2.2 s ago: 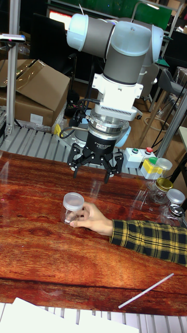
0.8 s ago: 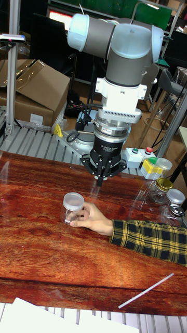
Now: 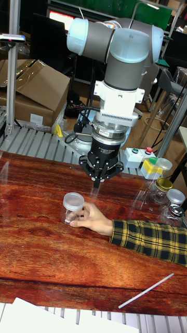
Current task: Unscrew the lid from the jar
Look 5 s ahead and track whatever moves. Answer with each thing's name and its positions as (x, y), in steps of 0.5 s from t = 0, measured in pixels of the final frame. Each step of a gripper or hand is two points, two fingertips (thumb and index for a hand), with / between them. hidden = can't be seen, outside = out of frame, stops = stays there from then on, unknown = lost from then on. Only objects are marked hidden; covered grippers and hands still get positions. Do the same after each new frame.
black two-finger gripper: (95, 187)/(98, 188) (94, 187)/(97, 188) (90, 189)/(95, 189) (87, 191)/(94, 191) (82, 192)/(91, 193) (76, 194)/(89, 194) (71, 195)/(87, 194) (66, 196)/(86, 195) (65, 198)/(87, 196) (64, 201)/(87, 198) (63, 203)/(86, 200)

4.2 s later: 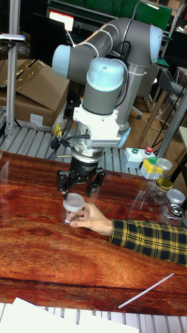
clear plastic jar: (72, 210) (72, 210) (72, 210) (71, 208) (70, 201) (70, 193) (70, 193) (70, 193) (70, 193) (70, 193) (69, 195)
translucent white jar lid: (74, 202) (74, 202) (74, 202) (73, 201) (72, 193) (71, 186) (71, 186) (71, 186) (71, 186) (71, 186) (70, 187)
black two-finger gripper: (65, 200)/(88, 197) (64, 202)/(87, 199) (62, 204)/(85, 201) (61, 205)/(84, 202) (61, 204)/(84, 201) (62, 204)/(84, 200) (62, 203)/(85, 199) (62, 202)/(85, 198) (62, 202)/(86, 198) (63, 202)/(87, 199) (61, 199)/(85, 195)
human hand: (70, 224)/(67, 216) (70, 224)/(67, 216) (70, 224)/(67, 216) (70, 223)/(67, 214) (66, 214)/(67, 203) (63, 205)/(67, 193) (64, 205)/(67, 193) (64, 205)/(67, 193) (64, 205)/(67, 193) (64, 205)/(67, 193) (63, 207)/(67, 194)

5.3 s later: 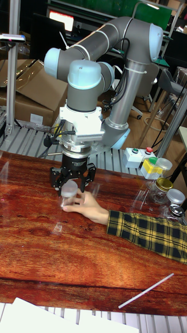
clear plastic jar: (68, 196) (67, 205) (66, 214) (67, 210) (68, 206) (68, 203) (69, 203) (70, 204) (70, 205) (70, 205) (71, 207)
translucent white jar lid: (70, 189) (69, 198) (68, 206) (70, 202) (71, 198) (71, 195) (72, 194) (72, 194) (72, 195) (73, 197) (74, 199)
black two-finger gripper: (59, 195)/(83, 192) (59, 194)/(81, 191) (58, 193)/(80, 190) (59, 195)/(82, 192) (60, 197)/(83, 194) (61, 199)/(83, 196) (61, 200)/(83, 197) (61, 200)/(82, 196) (61, 200)/(82, 196) (62, 202)/(83, 198) (63, 205)/(83, 198)
human hand: (63, 208)/(66, 196) (65, 218)/(62, 203) (67, 228)/(57, 209) (66, 224)/(58, 205) (66, 219)/(60, 201) (66, 216)/(61, 201) (66, 215)/(62, 200) (66, 215)/(62, 200) (67, 217)/(60, 200) (68, 218)/(59, 201) (68, 220)/(59, 204)

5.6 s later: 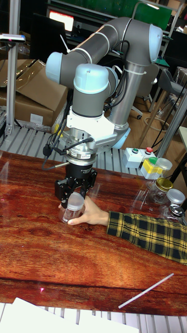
clear plastic jar: (72, 209) (72, 211) (73, 213) (74, 215) (75, 216) (76, 217) (76, 217) (77, 217) (76, 215) (75, 214) (74, 214)
translucent white jar lid: (75, 201) (76, 203) (77, 205) (78, 207) (80, 208) (81, 209) (81, 209) (81, 209) (79, 207) (78, 206) (77, 206)
black two-finger gripper: (65, 208)/(83, 199) (66, 210)/(83, 200) (69, 213)/(83, 200) (71, 215)/(83, 201) (74, 217)/(83, 202) (75, 217)/(84, 202) (75, 218)/(84, 202) (75, 218)/(84, 202) (71, 215)/(84, 202) (69, 213)/(85, 203) (67, 211)/(86, 206)
human hand: (68, 223)/(59, 207) (69, 224)/(60, 210) (70, 226)/(60, 213) (71, 228)/(61, 216) (72, 229)/(62, 218) (73, 230)/(62, 219) (73, 231)/(63, 219) (73, 230)/(63, 220) (71, 228)/(63, 218) (70, 227)/(62, 217) (69, 227)/(62, 216)

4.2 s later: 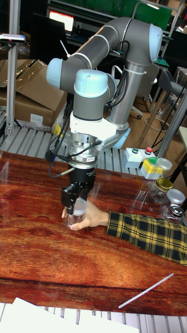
clear plastic jar: (75, 214) (75, 214) (74, 213) (74, 213) (74, 214) (74, 211) (74, 209) (74, 207) (75, 206) (78, 203) (79, 201)
translucent white jar lid: (78, 206) (78, 206) (77, 206) (77, 206) (77, 206) (77, 203) (76, 200) (77, 199) (78, 198) (79, 195) (80, 193)
black two-finger gripper: (70, 214)/(84, 202) (68, 212)/(85, 204) (66, 210)/(87, 206) (66, 209)/(87, 208) (66, 209)/(87, 208) (66, 208)/(87, 206) (66, 205)/(86, 203) (67, 204)/(87, 201) (68, 202)/(89, 200) (68, 197)/(90, 197) (69, 193)/(91, 196)
human hand: (71, 227)/(63, 217) (69, 227)/(62, 216) (68, 227)/(62, 215) (68, 227)/(61, 215) (68, 227)/(61, 215) (68, 225)/(61, 213) (67, 221)/(62, 211) (67, 219)/(62, 210) (68, 217)/(63, 208) (71, 215)/(66, 205) (73, 213)/(69, 203)

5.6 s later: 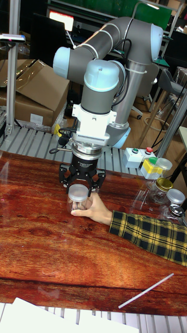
clear plastic jar: (77, 201) (77, 203) (77, 206) (76, 208) (76, 209) (76, 209) (75, 210) (75, 210) (75, 211) (75, 210) (75, 209)
translucent white jar lid: (78, 193) (78, 195) (78, 198) (78, 200) (78, 200) (78, 201) (78, 202) (78, 202) (77, 203) (77, 202) (77, 201)
black two-finger gripper: (67, 193)/(89, 197) (67, 196)/(89, 199) (67, 200)/(89, 201) (66, 202)/(89, 202) (67, 204)/(88, 201) (67, 205)/(87, 201) (68, 207)/(87, 200) (69, 208)/(85, 199) (71, 210)/(83, 199) (71, 210)/(82, 198) (70, 209)/(81, 197)
human hand: (71, 213)/(71, 202) (71, 215)/(70, 204) (71, 219)/(68, 207) (71, 221)/(67, 209) (71, 221)/(67, 210) (70, 222)/(67, 210) (70, 222)/(67, 211) (70, 223)/(66, 211) (69, 223)/(66, 212) (69, 223)/(66, 211) (69, 221)/(68, 211)

